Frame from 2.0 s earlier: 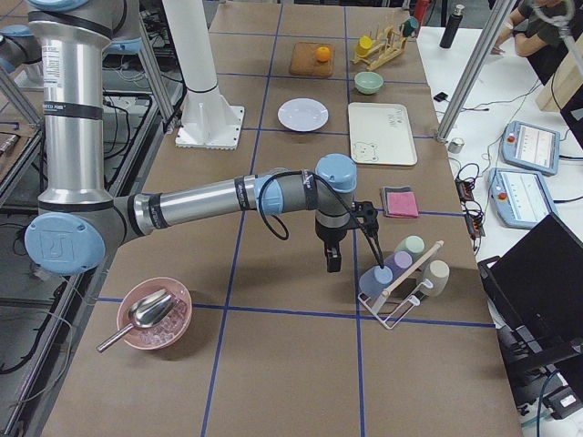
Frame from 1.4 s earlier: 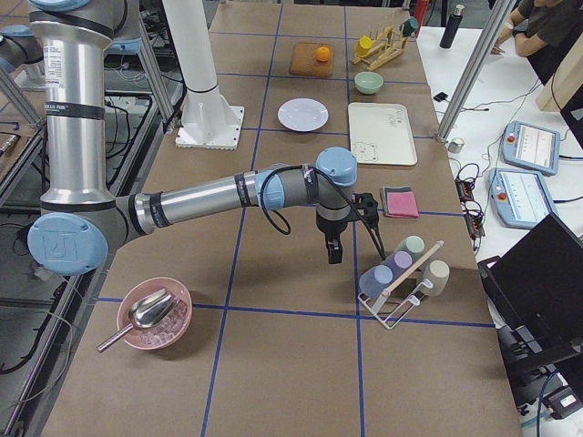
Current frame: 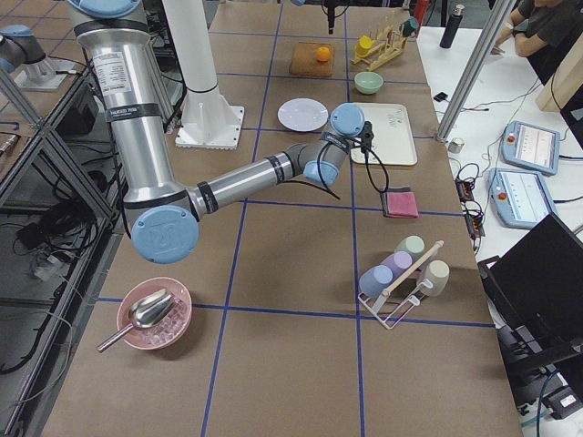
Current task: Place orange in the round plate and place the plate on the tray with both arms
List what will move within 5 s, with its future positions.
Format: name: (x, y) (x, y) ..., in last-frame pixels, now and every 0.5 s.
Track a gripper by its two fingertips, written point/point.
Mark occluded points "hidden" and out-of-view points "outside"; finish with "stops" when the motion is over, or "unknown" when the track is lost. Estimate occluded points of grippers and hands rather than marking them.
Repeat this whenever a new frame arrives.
orange: (322, 55) (322, 55) (322, 55) (322, 55) (322, 55) (322, 56) (321, 59) (320, 69) (318, 78) (312, 89) (307, 100)
left gripper: (337, 156)/(335, 153) (321, 144)/(321, 141) (312, 136)/(312, 133) (309, 133)/(309, 128) (307, 130)/(307, 125) (306, 130)/(306, 124) (304, 128)/(304, 122) (302, 121)/(302, 114) (300, 115)/(300, 106) stops
right gripper: (331, 35)/(331, 32) (331, 42)/(331, 39) (330, 48)/(330, 44) (329, 54)/(329, 49) (328, 58)/(328, 52) (326, 60)/(326, 54) (325, 65)/(325, 58) (324, 74)/(324, 67) (323, 84)/(322, 76) (317, 92)/(316, 85) (310, 100)/(310, 94)

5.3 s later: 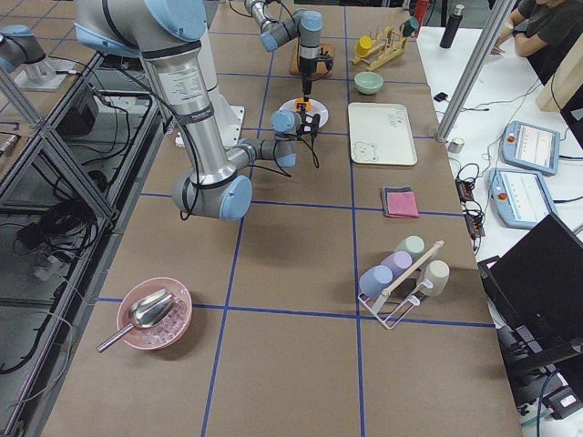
orange: (303, 106) (305, 110) (307, 111) (309, 106) (311, 100) (337, 101) (362, 102) (375, 113) (380, 127) stops
round white plate: (303, 115) (303, 115) (304, 113) (305, 108) (307, 103) (333, 103) (358, 103) (370, 115) (373, 129) stops
left gripper: (302, 116)/(302, 108) (302, 115)/(302, 109) (302, 112)/(302, 108) (302, 108)/(302, 103) (302, 103)/(302, 98) (322, 104)/(323, 100) (343, 104)/(344, 101) (353, 115)/(355, 111) (359, 126)/(361, 120) (359, 139)/(360, 135) (360, 153)/(359, 149)
right gripper: (306, 105)/(306, 99) (307, 103)/(307, 98) (310, 97)/(310, 93) (319, 83)/(319, 79) (328, 69)/(328, 66) (331, 63)/(331, 59) (334, 56)/(334, 53) (335, 55)/(335, 51) (335, 55)/(335, 51) (336, 48)/(336, 44) (336, 41)/(336, 38)

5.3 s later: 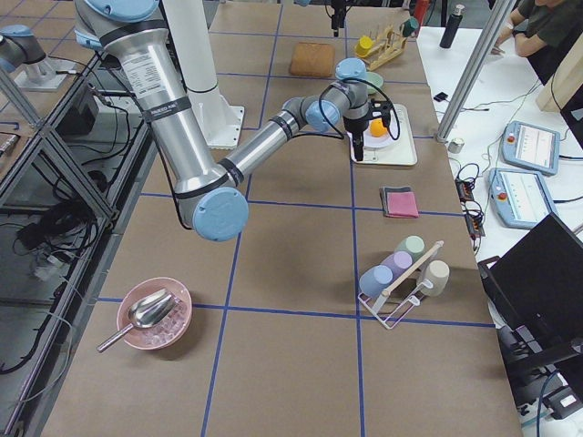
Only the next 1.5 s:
left gripper: (360, 161)/(358, 157) (367, 199)/(369, 195) (354, 237)/(357, 233) (326, 274)/(328, 270)
right gripper: (336, 37)/(336, 34) (336, 21)/(336, 18) (335, 13)/(335, 10) (334, 11)/(334, 8)

